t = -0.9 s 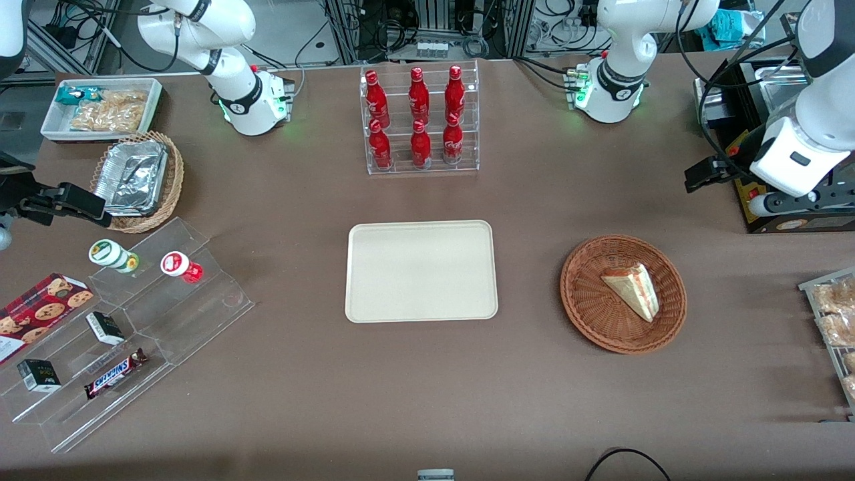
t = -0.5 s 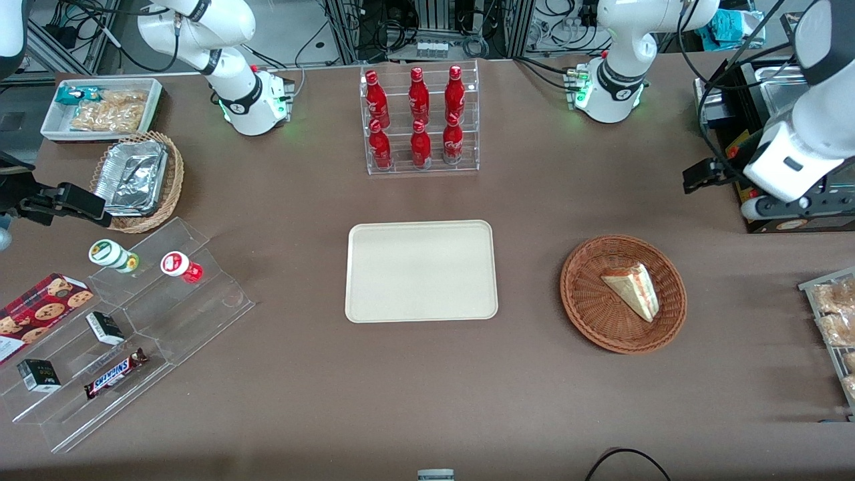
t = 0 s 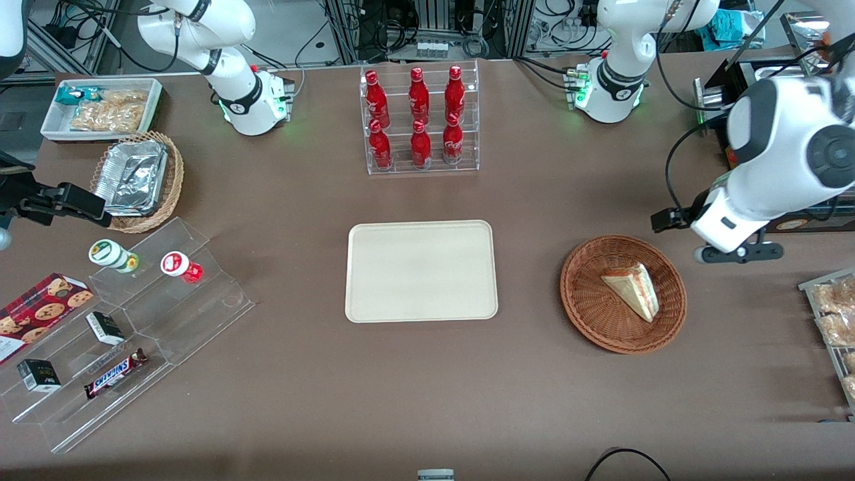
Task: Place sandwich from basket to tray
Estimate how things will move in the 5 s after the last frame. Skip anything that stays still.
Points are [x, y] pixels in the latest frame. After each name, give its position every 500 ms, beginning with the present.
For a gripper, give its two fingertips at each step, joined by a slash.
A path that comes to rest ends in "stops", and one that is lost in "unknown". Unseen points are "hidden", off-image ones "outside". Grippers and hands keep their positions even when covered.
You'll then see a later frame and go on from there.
triangular sandwich: [635, 289] [635, 289] [635, 289] [635, 289] [636, 289] [620, 288] [561, 286] [508, 280] [461, 272] [428, 265] [423, 267]
gripper: [658, 228]/[702, 225] [640, 253]/[678, 244] [637, 275]/[665, 253] [630, 293]/[648, 264] [627, 288]/[637, 269] [631, 282]/[636, 275] [574, 274]/[580, 272] [498, 265]/[504, 263] [452, 258]/[458, 257] [423, 247]/[428, 246] [423, 254]/[429, 253]

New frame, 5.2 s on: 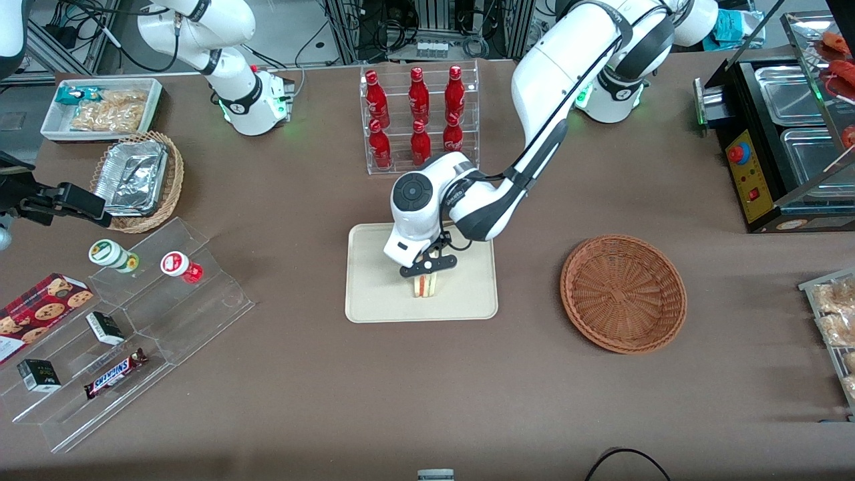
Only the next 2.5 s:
gripper: [421, 256]/[429, 254] [418, 265]/[451, 255] [465, 269]/[502, 251] [540, 261]/[581, 247] [609, 229]/[653, 218] [654, 191]/[703, 188]

